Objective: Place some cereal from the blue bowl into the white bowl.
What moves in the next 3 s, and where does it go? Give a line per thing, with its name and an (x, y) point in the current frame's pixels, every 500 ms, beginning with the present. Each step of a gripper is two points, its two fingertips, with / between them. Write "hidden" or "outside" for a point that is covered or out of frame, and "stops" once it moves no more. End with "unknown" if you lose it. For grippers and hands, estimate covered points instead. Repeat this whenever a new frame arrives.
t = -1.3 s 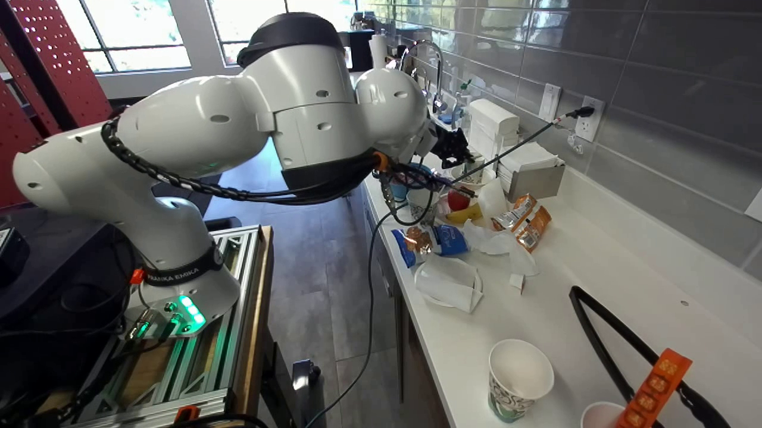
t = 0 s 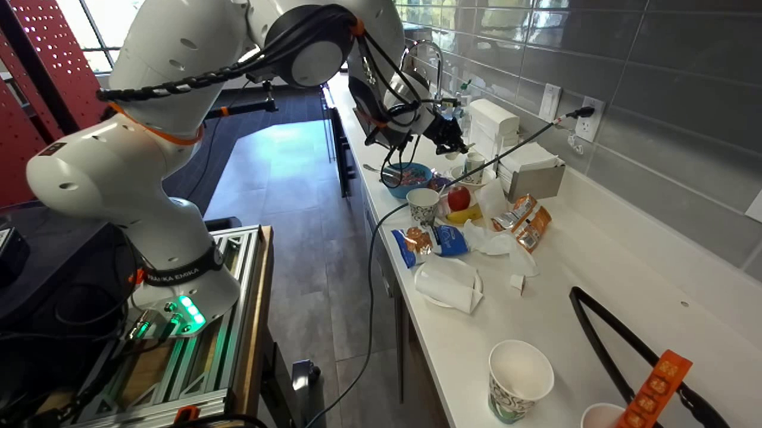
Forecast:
white plastic spoon: (461, 150) (449, 140) (429, 151) (424, 170) (423, 171) (419, 174) (418, 175)
gripper: (467, 151)/(467, 150) (458, 135)/(458, 133) (433, 150)/(433, 148) (430, 171)/(430, 169) (430, 171)/(430, 169) (431, 173)/(429, 160) (400, 160)/(403, 139)

